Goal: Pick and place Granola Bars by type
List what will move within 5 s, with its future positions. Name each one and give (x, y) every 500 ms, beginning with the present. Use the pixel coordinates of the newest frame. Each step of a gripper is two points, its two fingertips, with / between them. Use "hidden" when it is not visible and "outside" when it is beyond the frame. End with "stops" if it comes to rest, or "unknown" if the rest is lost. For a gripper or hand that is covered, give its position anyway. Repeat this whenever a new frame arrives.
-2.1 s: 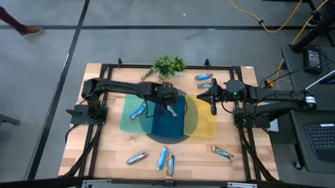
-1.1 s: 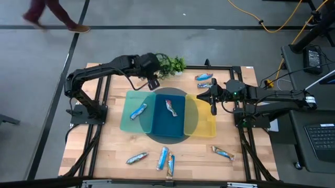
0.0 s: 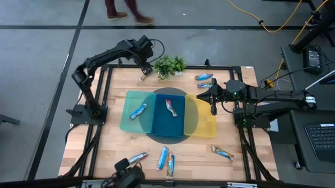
brown and blue granola bar: (147, 75) (147, 75) (147, 75) (145, 75) (143, 76) (141, 71) (142, 63) (153, 60) (162, 64) (165, 68) (168, 71)
robot's left gripper: (144, 63)/(148, 67) (145, 69)/(148, 74) (145, 71)/(148, 77) (145, 74)/(148, 78) (145, 77)/(145, 78) (141, 73)/(141, 74) (142, 64)/(142, 64) (151, 65)/(151, 65) (162, 68)/(162, 68) (164, 72)/(164, 72) (167, 74)/(167, 75)
robot's right gripper: (197, 97)/(197, 96) (197, 97)/(197, 96) (197, 97)/(197, 96) (197, 97)/(197, 96) (197, 97)/(197, 96) (197, 98)/(197, 96) (196, 97)/(196, 96) (198, 86)/(198, 81) (190, 78)/(193, 68) (176, 75)/(179, 65) (168, 75)/(170, 64)

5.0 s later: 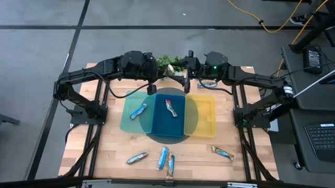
brown and blue granola bar: (168, 71) (168, 71) (169, 71) (179, 75) (189, 81) (193, 92) (197, 102) (199, 108) (199, 111) stops
robot's left gripper: (167, 74)/(167, 75) (167, 74)/(167, 74) (167, 73)/(167, 74) (158, 64)/(159, 71) stops
robot's right gripper: (168, 75)/(170, 64) (168, 72)/(169, 66) (168, 70)/(169, 69) (173, 70)/(173, 69) (191, 78)/(191, 76) (197, 90)/(197, 89) (198, 98)/(198, 97) (199, 104)/(199, 104) (199, 107)/(199, 106) stops

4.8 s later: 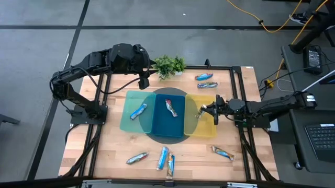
brown and blue granola bar: (201, 112) (201, 112) (201, 112) (202, 111) (199, 115) (196, 119) (194, 122) stops
robot's right gripper: (201, 109)/(201, 108) (201, 109)/(202, 108) (201, 109)/(201, 108) (201, 110)/(201, 107) (200, 110)/(201, 105) (200, 108)/(201, 101) (202, 105)/(203, 97) (217, 92)/(220, 85) (215, 91)/(217, 84) (214, 79)/(217, 71) (214, 73)/(217, 66)

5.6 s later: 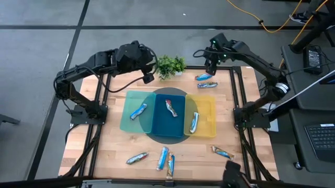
blue and red granola bar: (204, 77) (204, 77) (204, 77) (204, 77) (204, 77) (205, 76) (204, 72) (207, 71) (209, 72) (210, 80) (208, 81)
robot's left gripper: (154, 57)/(157, 63) (153, 58)/(155, 63) (153, 58)/(155, 63) (153, 58)/(156, 64) (154, 59)/(156, 65) (154, 60)/(157, 66) (154, 60)/(157, 66) (154, 60)/(157, 66) (153, 61)/(155, 67) stops
robot's right gripper: (205, 67)/(207, 61) (201, 73)/(203, 67) (200, 76)/(202, 69) (199, 79)/(202, 72) (200, 82)/(202, 75) (200, 80)/(201, 77) (200, 74)/(200, 74) (203, 70)/(203, 70) (205, 74)/(206, 74) (207, 83)/(207, 82) (204, 80)/(204, 80)

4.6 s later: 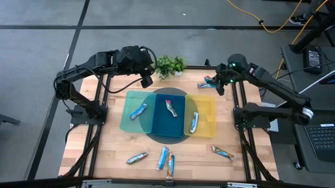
blue and red granola bar: (210, 82) (207, 80) (195, 80) (182, 85) (175, 96) (174, 103) (172, 109) hidden hidden hidden (171, 117)
robot's left gripper: (154, 63)/(156, 69) (154, 64)/(156, 69) (154, 64)/(156, 70) (150, 61)/(152, 66) (143, 56)/(145, 62) (143, 57)/(145, 62) (144, 58)/(146, 64) stops
robot's right gripper: (207, 83)/(207, 82) (203, 80)/(203, 80) (191, 79)/(191, 79) (178, 87)/(178, 86) (172, 99)/(172, 98) (174, 102)/(174, 101) (172, 111)/(172, 110) (167, 113)/(167, 112) (167, 117)/(167, 116) (166, 120)/(166, 119) (166, 122)/(166, 117)

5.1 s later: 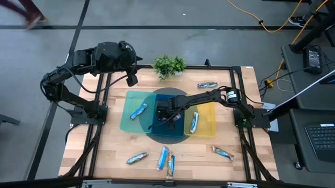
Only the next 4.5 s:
robot's right gripper: (166, 122)/(166, 115) (168, 108)/(168, 99) (189, 89)/(191, 81) (208, 79)/(210, 71) (207, 78)/(209, 70) (206, 82)/(207, 75) (209, 86)/(210, 80) (211, 85)/(212, 79) (210, 88)/(211, 83) (210, 85)/(210, 84)

